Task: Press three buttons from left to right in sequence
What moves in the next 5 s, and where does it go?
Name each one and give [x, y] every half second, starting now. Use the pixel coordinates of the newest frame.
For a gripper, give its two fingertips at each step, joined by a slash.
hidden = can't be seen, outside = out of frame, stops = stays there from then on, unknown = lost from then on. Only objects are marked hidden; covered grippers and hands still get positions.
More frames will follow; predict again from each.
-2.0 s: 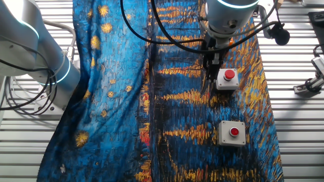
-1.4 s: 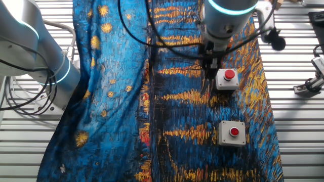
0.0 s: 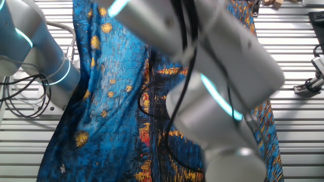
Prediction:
gripper: [201, 66]/[201, 66] [201, 65]/[201, 65] [201, 65]/[201, 65] [201, 66]/[201, 66] [201, 67]/[201, 67] [205, 75]/[205, 75] [212, 88]/[212, 88] [217, 101]/[217, 101] [224, 107]/[224, 107] [228, 116]/[228, 116] [237, 116]/[237, 116]

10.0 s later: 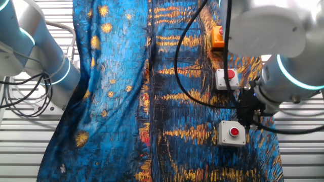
gripper: [236, 119]/[236, 119] [236, 125]/[236, 125] [243, 129]/[243, 129] [241, 131]/[241, 131] [241, 132]/[241, 132] [240, 128]/[240, 128] [240, 128]/[240, 128] [242, 128]/[242, 128] [237, 128]/[237, 128] [237, 131]/[237, 131] [235, 132]/[235, 132]

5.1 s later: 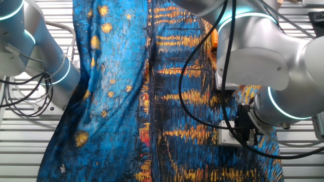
gripper: [235, 132]/[235, 132] [234, 132]/[234, 132] [235, 132]/[235, 132] [237, 130]/[237, 130] [236, 121]/[236, 121] [236, 118]/[236, 118] stops

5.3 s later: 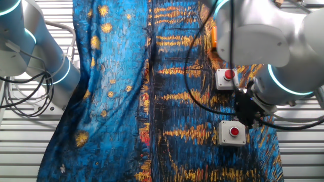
gripper: [236, 117]/[236, 117] [235, 117]/[235, 117] [236, 117]/[236, 117] [238, 111]/[238, 111] [232, 95]/[232, 95] [230, 82]/[230, 82] [230, 76]/[230, 76] [228, 72]/[228, 72] [228, 76]/[228, 76] [228, 75]/[228, 75] [226, 69]/[226, 69]

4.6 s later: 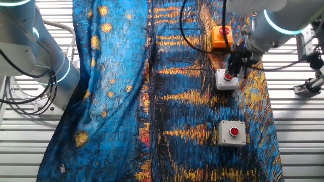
gripper: [228, 72]/[228, 72] [224, 65]/[224, 65] [219, 57]/[219, 57] [220, 46]/[220, 46] [224, 39]/[224, 39] [222, 42]/[222, 42] [221, 43]/[221, 43] [222, 43]/[222, 43] [222, 43]/[222, 43] [222, 42]/[222, 42] [224, 33]/[224, 33]

